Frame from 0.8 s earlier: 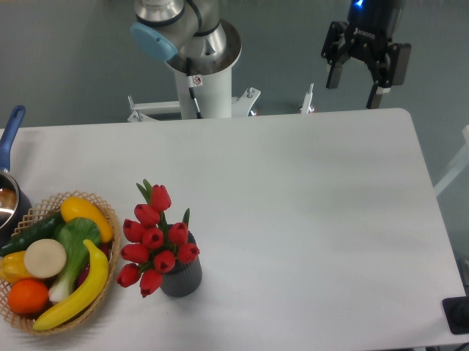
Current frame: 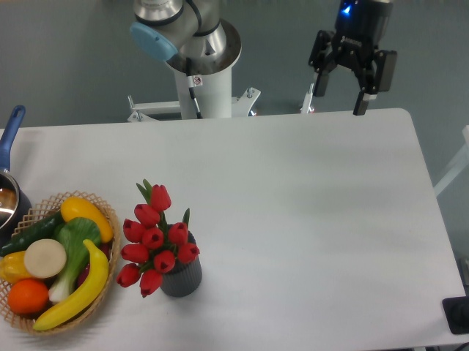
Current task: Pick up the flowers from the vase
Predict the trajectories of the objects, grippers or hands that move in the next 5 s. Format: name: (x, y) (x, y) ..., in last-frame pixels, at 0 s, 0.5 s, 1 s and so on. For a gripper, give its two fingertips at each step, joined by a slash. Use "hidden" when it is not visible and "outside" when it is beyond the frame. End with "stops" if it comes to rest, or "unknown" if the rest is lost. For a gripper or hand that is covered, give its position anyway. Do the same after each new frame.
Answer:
gripper: (356, 113)/(319, 95) (345, 123)/(300, 109) (331, 132)/(278, 116) (293, 159)/(246, 139) (261, 184)/(220, 159) (229, 206)/(194, 177) (214, 221)/(181, 188) (209, 228)/(177, 194) (205, 249)/(174, 214) (191, 255)/(162, 219) (184, 259)/(156, 222)

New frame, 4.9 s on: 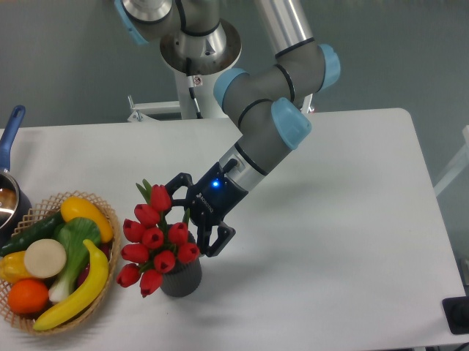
red tulip bouquet: (158, 241) (154, 240) (152, 238) (149, 236) (146, 233) (148, 228) (156, 212) (160, 200) (164, 188) (195, 160) (228, 145)
gripper: (184, 258)/(157, 222) (174, 261)/(148, 224) (170, 265)/(145, 227) (165, 263)/(145, 233) (159, 259)/(146, 239) (159, 255)/(148, 239) (162, 240)/(150, 224) (163, 232)/(149, 216) (165, 228)/(149, 210) (185, 204)/(167, 185) (217, 193)/(196, 174)

